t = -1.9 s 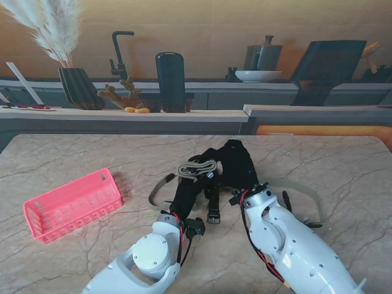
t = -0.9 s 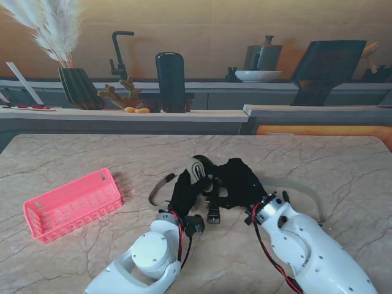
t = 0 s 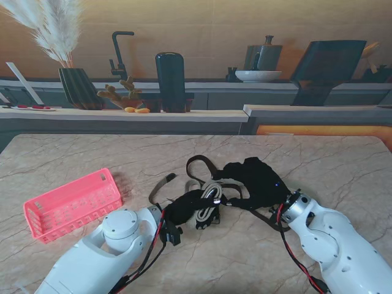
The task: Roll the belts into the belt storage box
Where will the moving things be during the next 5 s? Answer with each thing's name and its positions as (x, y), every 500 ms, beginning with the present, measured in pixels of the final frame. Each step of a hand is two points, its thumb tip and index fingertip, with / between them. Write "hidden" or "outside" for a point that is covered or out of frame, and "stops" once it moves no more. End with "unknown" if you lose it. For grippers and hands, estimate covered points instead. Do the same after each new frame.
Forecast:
beige woven belt: (206, 202) (207, 205) (218, 197) (229, 189) (237, 180) (226, 171) (207, 167) (200, 170) (197, 174) (194, 177) (193, 178)
left hand: (219, 201)/(209, 192) (219, 205)/(209, 194) (217, 199)/(211, 188) (214, 192)/(213, 182) (212, 188)/(214, 178) (214, 188)/(208, 177) (214, 176)/(205, 169) (208, 169)/(198, 160) (207, 168)/(197, 156) (206, 167)/(197, 154) (203, 167)/(198, 156)
right hand: (226, 203)/(214, 177) (216, 207)/(204, 189) (230, 197)/(220, 180) (244, 187)/(236, 171) (253, 177)/(247, 162) (237, 169)/(233, 154) (216, 169)/(212, 154) (208, 177)/(201, 160) (205, 185)/(203, 164) (202, 191)/(204, 168) (202, 190)/(204, 171)

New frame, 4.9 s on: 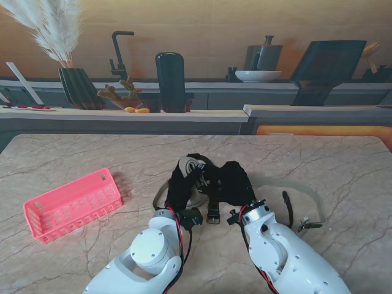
beige woven belt: (194, 178) (193, 178) (204, 188) (209, 197) (211, 206) (212, 219) (211, 222) (209, 216) (217, 187) (224, 177) (217, 177)
left hand: (203, 165)/(197, 155) (204, 174)/(199, 162) (215, 186)/(206, 173) (220, 195)/(210, 182) (220, 202)/(212, 188) (221, 209)/(211, 194) (221, 211)/(212, 194) (218, 195)/(212, 182) (209, 183)/(214, 171) (208, 181)/(211, 170) (213, 181)/(211, 170)
right hand: (202, 190)/(204, 170) (200, 192)/(204, 173) (216, 193)/(217, 172) (225, 196)/(218, 172) (224, 202)/(210, 178) (219, 206)/(202, 189) (219, 209)/(202, 193) (219, 197)/(205, 181) (235, 178)/(225, 162) (241, 168)/(233, 149) (229, 169)/(222, 150)

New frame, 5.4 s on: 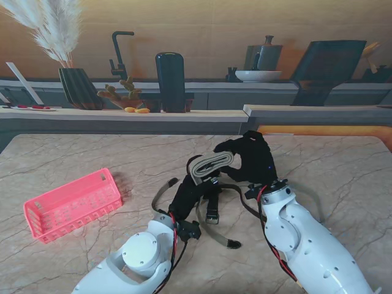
beige woven belt: (211, 177) (207, 178) (202, 179) (201, 182) (198, 182) (198, 185) (201, 194) (203, 203) (206, 209) stops
left hand: (216, 180)/(212, 170) (213, 176)/(206, 163) (209, 171)/(201, 156) (210, 171)/(201, 155) (208, 175)/(202, 161) (206, 172)/(202, 162) (211, 181)/(205, 170) (216, 192)/(209, 179) (220, 200)/(211, 186) (219, 200)/(208, 186) (216, 199)/(207, 187)
right hand: (221, 169)/(214, 151) (213, 176)/(209, 154) (205, 184)/(203, 157) (204, 190)/(204, 164) (202, 195)/(205, 170) (211, 207)/(215, 178) (216, 204)/(213, 177) (219, 201)/(211, 176) (221, 199)/(208, 176) (214, 206)/(200, 184) (211, 205)/(199, 186)

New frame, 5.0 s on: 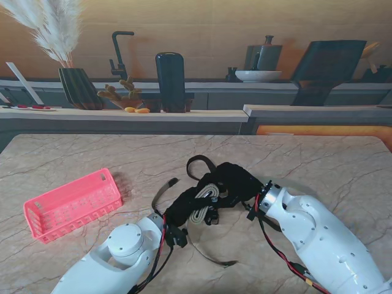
beige woven belt: (203, 211) (205, 205) (216, 187) (217, 177) (218, 168) (206, 170) (191, 175) (192, 176) (197, 185) (199, 199) (199, 206)
left hand: (216, 199)/(206, 187) (215, 190)/(208, 181) (211, 183)/(212, 171) (212, 181)/(213, 172) (212, 179)/(213, 172) (212, 176)/(206, 170) (207, 173)/(196, 165) (200, 168)/(191, 153) (207, 179)/(197, 164) (213, 194)/(204, 180) (214, 201)/(205, 187)
right hand: (211, 205)/(198, 186) (215, 198)/(202, 180) (223, 187)/(216, 168) (223, 176)/(219, 157) (222, 166)/(221, 146) (209, 169)/(207, 151) (202, 183)/(189, 161) (200, 195)/(196, 175) (213, 200)/(206, 181) (220, 205)/(207, 180) (217, 208)/(201, 182)

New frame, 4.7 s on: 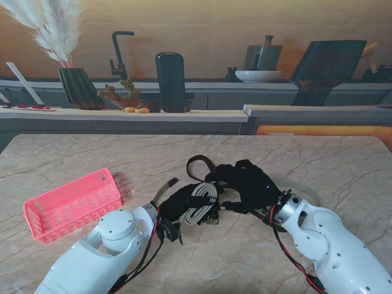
beige woven belt: (200, 204) (199, 207) (200, 204) (203, 197) (206, 192) (209, 188) (211, 185) (203, 183) (175, 182) (141, 185) (110, 188)
left hand: (214, 200)/(206, 186) (214, 202)/(205, 188) (212, 199)/(205, 185) (209, 193)/(207, 178) (209, 195)/(208, 177) (209, 199)/(208, 177) (211, 199)/(208, 175) (203, 196)/(200, 172) (175, 194)/(171, 170) (142, 196)/(137, 173) (111, 199)/(105, 176)
right hand: (222, 206)/(206, 179) (214, 209)/(199, 184) (212, 207)/(199, 183) (213, 201)/(205, 178) (214, 198)/(207, 176) (213, 195)/(210, 174) (213, 194)/(211, 173) (211, 187)/(210, 170) (212, 179)/(211, 163) stops

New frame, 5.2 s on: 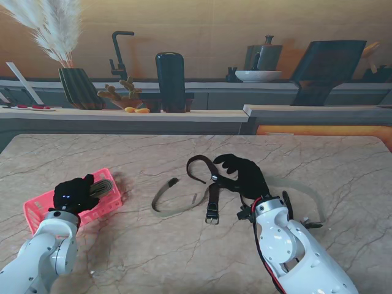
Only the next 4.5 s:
beige woven belt: (97, 189) (98, 190) (98, 192) (97, 194) (97, 196) (97, 198) stops
left hand: (99, 200)/(92, 177) (101, 200)/(92, 178) (101, 200)/(91, 182) (101, 199)/(89, 187) (101, 198)/(87, 189) (99, 198)/(87, 187) (111, 196)/(101, 185) (145, 193)/(139, 182) (179, 190)/(177, 179) (199, 189)/(199, 179)
right hand: (213, 178)/(214, 162) (213, 177)/(214, 162) (213, 177)/(214, 163) (213, 176)/(214, 163) (213, 176)/(214, 163) (214, 175)/(215, 163) (218, 177)/(219, 165) (230, 185)/(229, 172) (242, 193)/(239, 179) (274, 208)/(270, 190)

